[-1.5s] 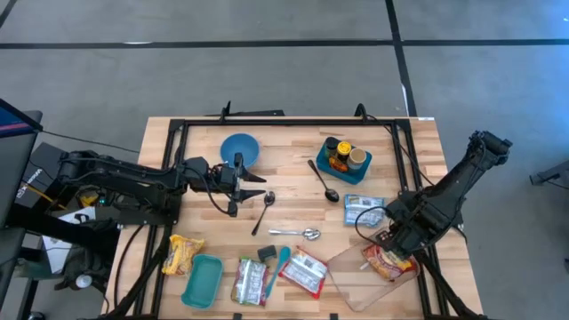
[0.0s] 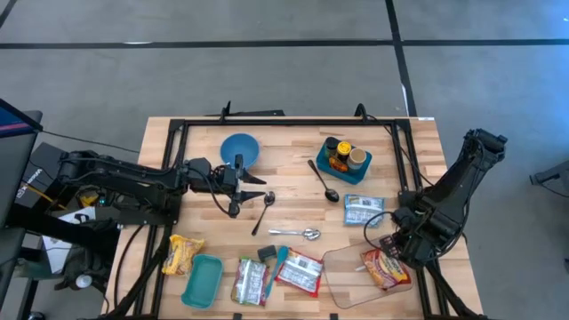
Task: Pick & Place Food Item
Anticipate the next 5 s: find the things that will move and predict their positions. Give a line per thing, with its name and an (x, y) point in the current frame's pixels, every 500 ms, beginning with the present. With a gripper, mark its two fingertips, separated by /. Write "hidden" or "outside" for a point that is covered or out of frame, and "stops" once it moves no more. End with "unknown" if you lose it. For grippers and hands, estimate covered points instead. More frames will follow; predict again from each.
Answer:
robot's left gripper: (267, 184)/(266, 193) (267, 184)/(266, 193) (267, 184)/(266, 193) (267, 184)/(266, 192) (267, 184)/(266, 193) (265, 183)/(265, 190) (263, 184)/(265, 191) (259, 200)/(260, 208) (259, 223)/(258, 232) (259, 239)/(257, 248) (257, 244)/(255, 253)
robot's right gripper: (397, 243)/(399, 242) (395, 242)/(401, 239) (394, 244)/(402, 240) (400, 237)/(406, 234) (391, 221)/(396, 217) (377, 200)/(383, 196) (368, 193)/(374, 188) (365, 186)/(370, 182) (361, 182)/(367, 177) (359, 184)/(364, 179) (358, 185)/(363, 180)

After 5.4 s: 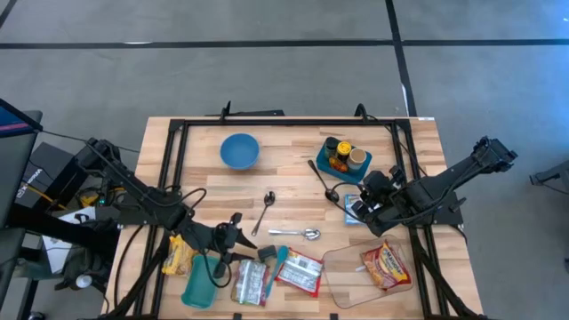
robot's left gripper: (257, 249)/(255, 259) (263, 252)/(262, 261) (263, 247)/(264, 256) (261, 251)/(262, 260) (257, 241)/(258, 257) (258, 243)/(259, 258) (261, 245)/(262, 261) (263, 246)/(264, 262) (263, 242)/(265, 257) stops

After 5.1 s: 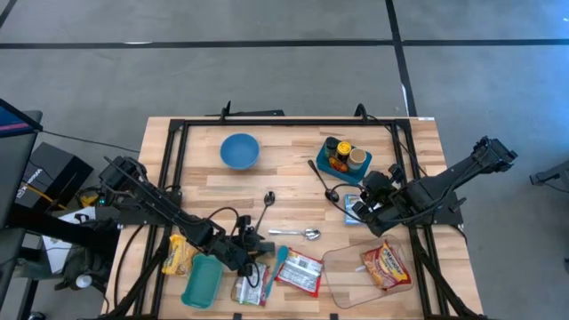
small dark tin: (266, 249) (266, 248) (266, 248) (266, 248) (266, 248) (266, 248) (267, 247) (268, 245) (275, 227) (279, 217) (279, 216)
robot's left gripper: (265, 240)/(265, 252) (265, 242)/(265, 251) (265, 242)/(265, 251) (265, 242)/(265, 251) (265, 242)/(266, 251) (265, 242)/(266, 251) (265, 242)/(266, 251) (266, 240)/(267, 249) (272, 219)/(274, 228) (276, 209)/(277, 217) (278, 207)/(279, 215)
robot's right gripper: (358, 184)/(363, 179) (357, 184)/(362, 179) (357, 185)/(362, 179) (354, 186)/(359, 180) (338, 192)/(343, 187) (327, 194)/(331, 190) (326, 196)/(329, 189) (325, 200)/(328, 194) (324, 195)/(327, 188) (317, 196)/(319, 188) (302, 213)/(303, 205)

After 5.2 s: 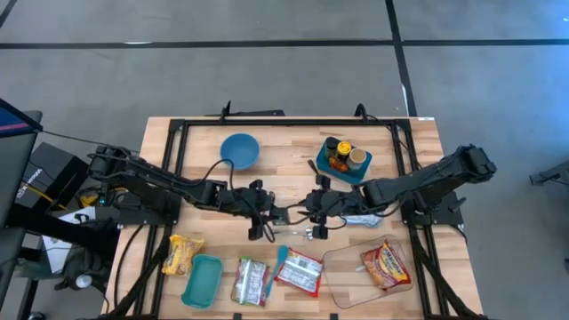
small dark tin: (279, 216) (284, 213) (286, 212) (288, 212) (290, 212) (290, 212) (291, 213) (291, 213) (291, 213) (292, 213) (298, 206)
robot's left gripper: (278, 209)/(279, 217) (280, 206)/(281, 214) (284, 205)/(285, 213) (288, 206)/(289, 214) (289, 206)/(290, 214) (289, 205)/(289, 213) (289, 205)/(289, 214) (289, 205)/(289, 214) (288, 203)/(289, 215) (287, 200)/(288, 218) (283, 198)/(283, 216)

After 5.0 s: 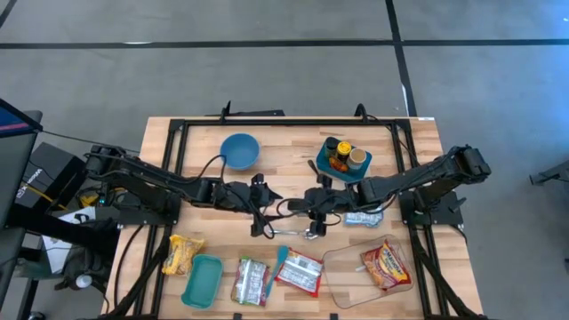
small dark tin: (297, 207) (309, 191) (318, 171) (329, 164) (329, 154) (330, 149) (329, 153) stops
robot's right gripper: (301, 210)/(302, 202) (311, 194)/(313, 187) (322, 173)/(326, 167) (327, 161)/(331, 156) (327, 155)/(332, 150) (326, 152)/(332, 147) (325, 153)/(331, 149) (323, 156)/(329, 152) stops

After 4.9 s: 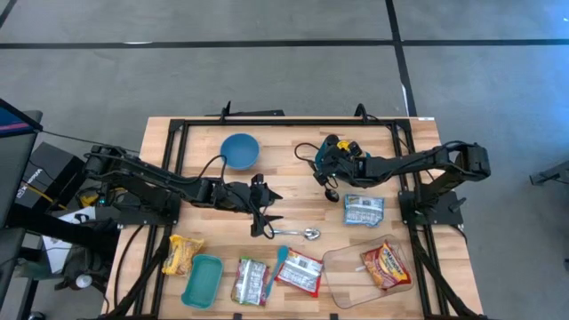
robot's left gripper: (283, 198)/(283, 216) (283, 198)/(283, 216) (283, 198)/(283, 216) (282, 198)/(283, 216) (282, 198)/(283, 216) (282, 198)/(283, 216) (261, 199)/(266, 214) (255, 192)/(264, 204) (262, 203)/(268, 212) (270, 206)/(273, 211) (278, 205)/(280, 207)
robot's right gripper: (323, 157)/(330, 152) (322, 156)/(329, 151) (323, 152)/(329, 146) (323, 160)/(329, 153) (323, 186)/(327, 178) (343, 202)/(348, 195) (342, 193)/(347, 187) (340, 188)/(345, 181) (339, 186)/(345, 180) stops

